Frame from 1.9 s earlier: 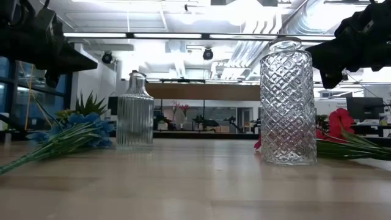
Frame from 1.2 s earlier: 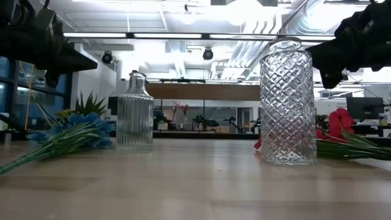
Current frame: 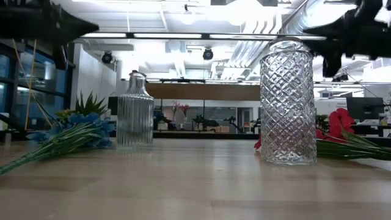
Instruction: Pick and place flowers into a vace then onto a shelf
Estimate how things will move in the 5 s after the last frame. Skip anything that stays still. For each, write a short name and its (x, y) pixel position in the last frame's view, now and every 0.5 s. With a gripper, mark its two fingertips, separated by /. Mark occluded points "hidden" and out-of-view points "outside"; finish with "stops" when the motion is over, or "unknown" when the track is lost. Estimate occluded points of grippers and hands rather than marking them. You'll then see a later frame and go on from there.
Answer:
robot's left gripper: (100, 30)/(100, 27) outside outside outside outside outside outside outside outside outside outside
robot's right gripper: (296, 30)/(294, 38) outside outside outside outside outside outside outside outside outside outside

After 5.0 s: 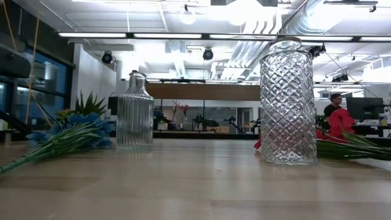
red tulip with green stem: hidden hidden (10, 137) (15, 138) (18, 115) (20, 86) (21, 63) hidden hidden hidden hidden

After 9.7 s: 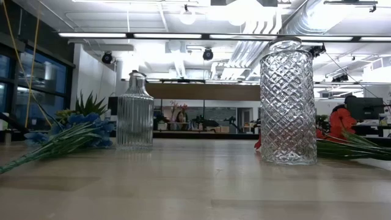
red tulip with green stem: hidden hidden hidden hidden hidden hidden hidden (269, 18) hidden hidden (272, 7)

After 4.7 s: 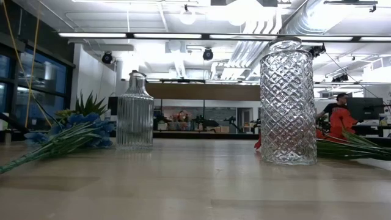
red tulip with green stem: hidden (272, 7) (287, 4) (279, 10) (279, 17) (279, 22) (276, 30) (281, 37) (286, 40) (282, 40) (271, 34)
robot's left gripper: outside outside outside (71, 7)/outside (71, 7)/outside (75, 8)/outside stops

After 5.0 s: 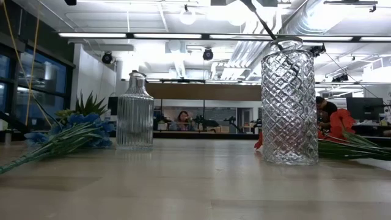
robot's left gripper: (76, 8)/outside (76, 8)/outside (76, 8)/outside outside outside outside (10, 74)/(70, 74) (12, 98)/(65, 103) (22, 128)/(73, 132) (7, 159)/(62, 162) (42, 162)/(50, 162)

